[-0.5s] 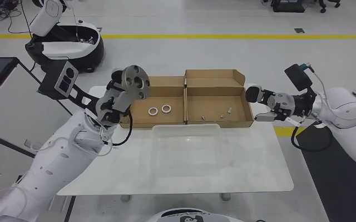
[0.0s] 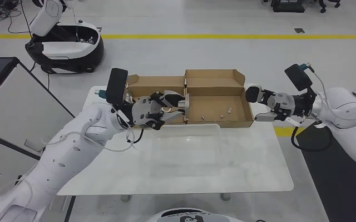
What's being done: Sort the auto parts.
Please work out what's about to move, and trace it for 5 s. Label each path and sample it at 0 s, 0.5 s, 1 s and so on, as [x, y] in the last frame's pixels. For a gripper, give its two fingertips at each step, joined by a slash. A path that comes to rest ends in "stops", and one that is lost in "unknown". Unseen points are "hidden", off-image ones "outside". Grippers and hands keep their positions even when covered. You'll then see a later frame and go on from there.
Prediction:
round metal flange: [184, 105] [180, 97] [176, 88] [157, 86] [145, 100] [140, 107] [139, 110] [139, 113] [139, 114] [139, 114] hidden
robot's left gripper: [184, 100]/[184, 110] [192, 92]/[194, 98] [175, 85]/[179, 89] [154, 83]/[158, 87] [139, 95]/[143, 98] [137, 105]/[141, 108] [137, 109]/[140, 112] [134, 106]/[143, 114] [151, 93]/[163, 113] [158, 87]/[167, 120] [153, 88]/[161, 125]

